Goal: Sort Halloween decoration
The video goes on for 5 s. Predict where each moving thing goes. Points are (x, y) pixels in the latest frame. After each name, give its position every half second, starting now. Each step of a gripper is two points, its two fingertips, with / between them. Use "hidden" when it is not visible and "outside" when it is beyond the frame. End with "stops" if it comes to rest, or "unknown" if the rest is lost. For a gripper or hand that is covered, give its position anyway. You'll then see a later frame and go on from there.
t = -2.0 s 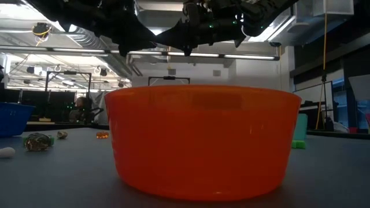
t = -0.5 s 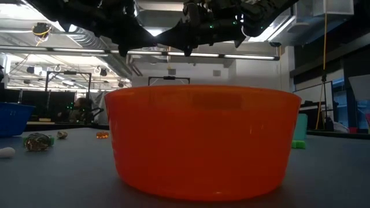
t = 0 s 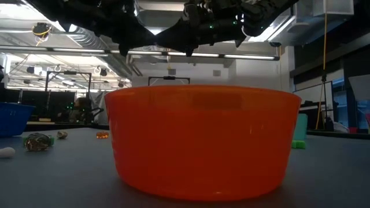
robot's left gripper: (158, 42)/(159, 40) (158, 43)/(159, 41) (103, 41)/(102, 37) (6, 71)/(7, 67) (12, 79)/(14, 70) (58, 71)/(60, 59) (140, 43)/(140, 34) (164, 53)/(165, 47) (167, 59)/(168, 54) stops
robot's right gripper: (156, 33)/(157, 39) (161, 22)/(162, 28) (177, 26)/(178, 33) (178, 29)/(178, 36) (178, 29)/(178, 36) (178, 31)/(179, 38) (180, 31)/(181, 38) (208, 59)/(209, 63) (227, 77)/(228, 79) (259, 102)/(257, 107) (259, 121)/(260, 123)

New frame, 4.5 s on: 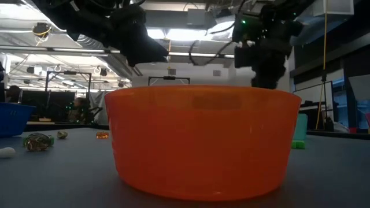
robot's left gripper: (167, 59)/(168, 53) (167, 59)/(168, 53) (167, 59)/(168, 53) (167, 59)/(168, 53) (167, 59)/(168, 53) (167, 59)/(168, 53) (167, 59)/(168, 53) (165, 62)/(168, 57) (161, 69)/(164, 65) stops
robot's right gripper: (259, 102)/(257, 107) (259, 121)/(260, 123) (255, 124)/(257, 125) (260, 141)/(263, 141) (262, 144)/(263, 143) (260, 141)/(261, 141) (249, 103)/(249, 103) (257, 100)/(258, 99) (260, 101)/(262, 101) stops

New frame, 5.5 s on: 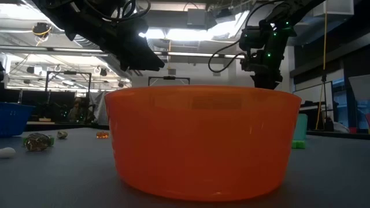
robot's left gripper: (161, 69)/(164, 65) (165, 64)/(165, 60) (170, 83)/(170, 80) (153, 113)/(151, 111) (148, 125)/(145, 123) (147, 134)/(143, 133) (144, 137)/(140, 137) (145, 141)/(142, 141) (143, 141)/(142, 141) (141, 138)/(141, 138) (150, 131)/(150, 131)

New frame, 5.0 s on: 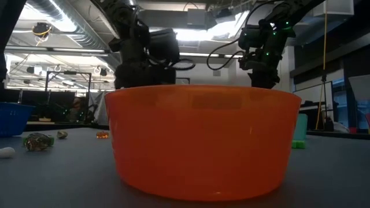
robot's left gripper: (150, 131)/(150, 131) (180, 101)/(180, 101) (194, 50)/(194, 50) outside (200, 13)/outside (161, 76)/(161, 68) (79, 77)/(66, 64) (17, 87)/outside (5, 131)/outside (5, 153)/outside outside
robot's right gripper: (252, 100)/(257, 101) (252, 100)/(256, 101) (244, 97)/(249, 98) (243, 96)/(249, 99) (240, 92)/(245, 97) (238, 88)/(239, 93) (210, 65)/(210, 70) (201, 38)/(199, 48) (216, 9)/(206, 26) (219, 5)/(208, 23) (219, 5)/(208, 23)

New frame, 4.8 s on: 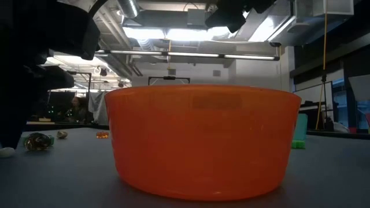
small white decoration: (5, 153) (4, 153) (4, 153) (3, 153) (1, 153) (15, 131) (101, 68) (150, 42) hidden hidden hidden
robot's left gripper: (3, 154)/outside outside outside outside outside outside (89, 71)/(88, 70) (164, 34)/(164, 33) (175, 31)/(175, 25) (194, 36)/(195, 22) (182, 6)/outside
robot's right gripper: (219, 5)/(208, 23) (219, 5)/(208, 23) (219, 5)/(208, 23) (219, 6)/(208, 23) (219, 6)/(208, 23) (219, 6)/(208, 23) (220, 2)/(209, 20) (220, 1)/(209, 19) (220, 1)/(209, 19) (213, 12)/(205, 25) (204, 55)/(201, 56)

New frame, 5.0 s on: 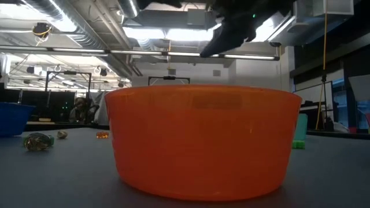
robot's left gripper: (182, 6)/outside (152, 25)/(152, 22) (139, 50)/(139, 46) (135, 65)/(135, 61) (136, 62)/(136, 58) stops
robot's right gripper: (204, 55)/(201, 56) (209, 69)/(210, 70) (223, 86)/(223, 87) (266, 114)/(261, 114) (274, 133)/(267, 130) (277, 142)/(269, 139) (276, 142)/(270, 140) (275, 142)/(271, 140) (224, 101)/(223, 101) (183, 65)/(184, 64) (184, 94)/(186, 93)

